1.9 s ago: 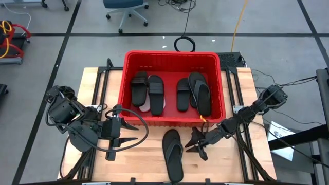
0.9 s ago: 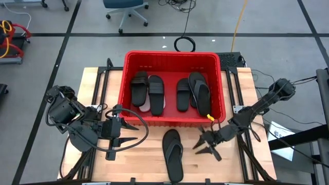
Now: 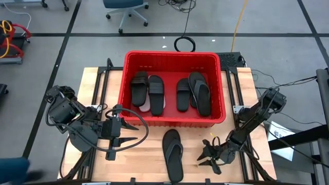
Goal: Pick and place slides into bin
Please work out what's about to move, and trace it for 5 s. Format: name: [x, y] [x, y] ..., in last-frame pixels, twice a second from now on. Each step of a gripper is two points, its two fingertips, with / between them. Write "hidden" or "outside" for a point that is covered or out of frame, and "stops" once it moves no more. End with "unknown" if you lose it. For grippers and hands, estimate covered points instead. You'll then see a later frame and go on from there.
robot's left gripper: [139, 130]/[138, 138] [139, 131]/[138, 139] [139, 131]/[138, 139] [139, 131]/[138, 139] [138, 130]/[138, 138] [140, 138]/[140, 145] stops
robot's right gripper: [199, 166]/[197, 162] [189, 152]/[189, 148] [183, 152]/[183, 148] [180, 151]/[180, 147] [180, 154]/[179, 150] [178, 151]/[178, 147] [177, 148]/[177, 145] [178, 148]/[177, 144] [178, 146]/[178, 142] [179, 148]/[179, 145] [181, 151]/[181, 148]

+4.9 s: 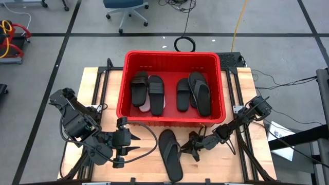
black flip-flop with grey strap: [171, 155] [171, 154] [170, 153] [169, 152] [169, 153] [169, 152] [169, 151] [167, 152] [169, 154] [172, 152] [175, 150]
robot's right gripper: [181, 151]/[181, 148] [181, 151]/[181, 148] [179, 146]/[180, 143] [177, 146]/[178, 143] [177, 149]/[178, 146] [176, 149]/[177, 146] [175, 145]/[176, 142] [174, 147]/[175, 144] [173, 145]/[173, 145] [173, 145]/[173, 145] [178, 140]/[178, 140]

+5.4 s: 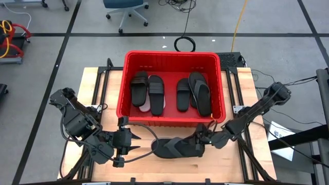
black flip-flop with grey strap: [177, 148] [178, 136] [178, 125] [177, 101] [177, 82] [182, 79] [185, 79] [184, 81] stops
robot's left gripper: [141, 139]/[140, 146] [141, 139]/[140, 146] [141, 139]/[140, 146] [142, 137]/[141, 144] [146, 127]/[146, 134] [147, 116]/[147, 123] [148, 106]/[148, 113] stops
robot's right gripper: [183, 140]/[183, 140] [187, 137]/[187, 137] [187, 123]/[187, 123] [188, 90]/[188, 90] [189, 76]/[189, 76] [195, 75]/[195, 75] [196, 78]/[196, 78] [192, 82]/[192, 82] stops

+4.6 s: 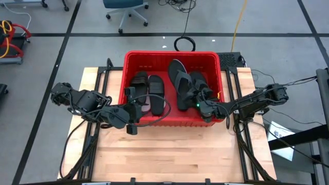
black flip-flop with grey strap: [182, 84] [183, 83] [186, 79] [187, 76] [183, 82] [183, 87] [183, 89] [183, 90] stops
robot's left gripper: [149, 105]/[149, 111] [149, 105]/[149, 111] [149, 105]/[149, 111] [149, 104]/[150, 111] [150, 101]/[151, 107] [151, 97]/[151, 103] [151, 96]/[151, 102] [151, 96]/[151, 102] [151, 97]/[151, 103] [140, 87]/[141, 94] [129, 85]/[129, 85]
robot's right gripper: [191, 83]/[191, 83] [192, 83]/[192, 83] [191, 81]/[191, 81] [195, 74]/[195, 74] [190, 79]/[190, 79] [191, 84]/[191, 84] [190, 86]/[190, 86] [189, 85]/[191, 85] [188, 84]/[192, 84] [197, 79]/[197, 79] [202, 91]/[202, 91]

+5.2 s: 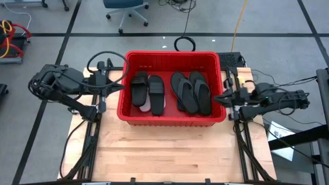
robot's left gripper: [126, 87]/[126, 87] [123, 92]/[123, 92] [116, 95]/[116, 95] [117, 99]/[117, 99] [116, 102]/[116, 102] [119, 105]/[119, 106] [120, 116]/[120, 117] [120, 128]/[119, 128] [118, 134]/[117, 135] stops
robot's right gripper: [211, 97]/[211, 97] [220, 102]/[220, 102] [222, 104]/[222, 104] [223, 109]/[223, 109] [218, 114]/[218, 114] [219, 122]/[219, 122] [241, 142]/[241, 142] [247, 145]/[247, 145] [244, 146]/[244, 146] [250, 150]/[250, 150] [250, 152]/[250, 152]

